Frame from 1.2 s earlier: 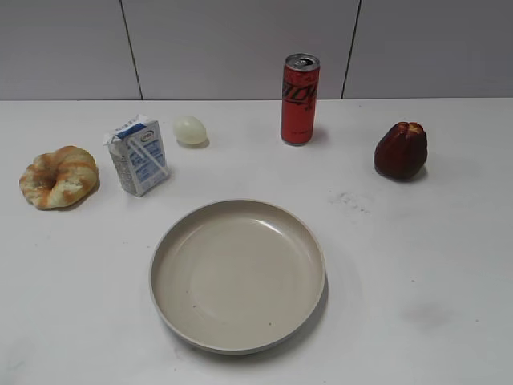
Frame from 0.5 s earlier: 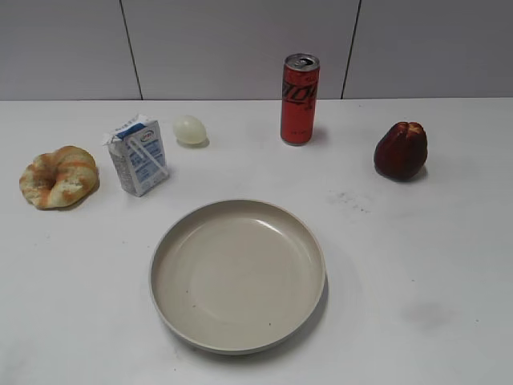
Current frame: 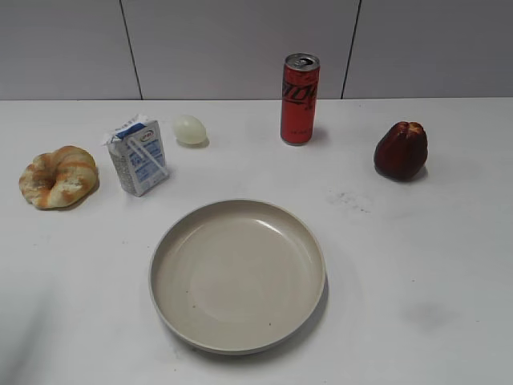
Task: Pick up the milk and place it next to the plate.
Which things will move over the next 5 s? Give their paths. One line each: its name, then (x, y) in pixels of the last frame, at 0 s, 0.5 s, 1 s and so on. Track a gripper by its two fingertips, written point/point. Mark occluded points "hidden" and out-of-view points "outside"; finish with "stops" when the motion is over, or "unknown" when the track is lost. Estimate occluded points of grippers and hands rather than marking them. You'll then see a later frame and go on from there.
white and blue milk carton: (137, 156) (137, 156) (137, 156) (157, 134) (184, 103) (228, 119) (289, 177) (344, 228) (354, 226) stops
robot's left gripper: outside (70, 93)/(113, 111) (118, 117)/(152, 133) (135, 149)/(153, 158) (138, 115)/(153, 120) (303, 112)/(323, 115) (350, 209)/(373, 214) (339, 217)/(370, 219) (336, 146)/(384, 145) outside outside/(31, 151)

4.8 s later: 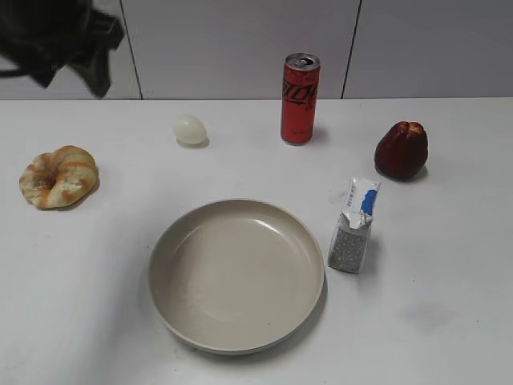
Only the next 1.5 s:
robot's left gripper: (50, 82)/(96, 93) outside outside outside

